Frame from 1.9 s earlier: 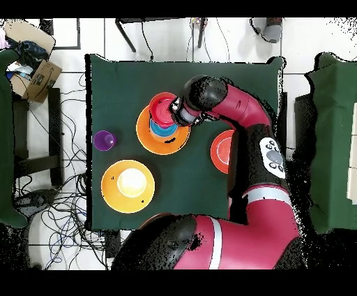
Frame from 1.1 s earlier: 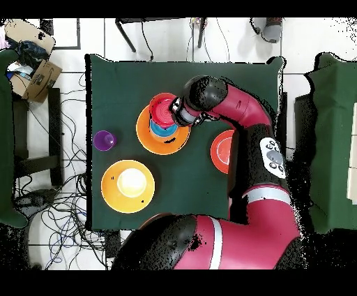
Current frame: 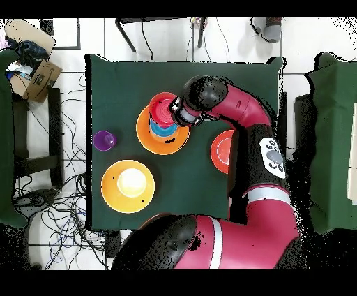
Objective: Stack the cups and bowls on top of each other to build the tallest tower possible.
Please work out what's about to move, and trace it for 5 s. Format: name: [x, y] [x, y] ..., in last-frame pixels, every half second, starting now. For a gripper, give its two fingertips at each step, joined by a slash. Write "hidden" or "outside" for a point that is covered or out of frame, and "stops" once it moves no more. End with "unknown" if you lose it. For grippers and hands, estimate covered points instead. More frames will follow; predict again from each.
small red bowl: [166, 109] [166, 109] [166, 109] [166, 109] [166, 109] [166, 110] [166, 110] [166, 112] [167, 124] [171, 129] [172, 130]
gripper: [179, 118]/[179, 118] [179, 118]/[179, 118] [179, 118]/[179, 118] [179, 118]/[179, 118] [179, 118]/[179, 118] [179, 119]/[179, 119] [179, 119]/[179, 119] [179, 120]/[179, 120] [180, 126]/[180, 126] [184, 134]/[184, 134] [187, 135]/[187, 135]

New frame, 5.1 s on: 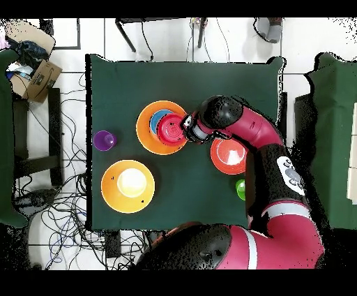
small red bowl: [172, 130] [169, 127] [165, 125] stops
gripper: [187, 135]/[187, 135] [184, 133]/[184, 133] [178, 131]/[178, 131] [177, 131]/[177, 131] [177, 131]/[177, 131] [173, 128]/[181, 135] [173, 130]/[181, 136] [172, 130]/[181, 137] [171, 133]/[180, 140] [170, 140]/[179, 146] [173, 134]/[183, 140]

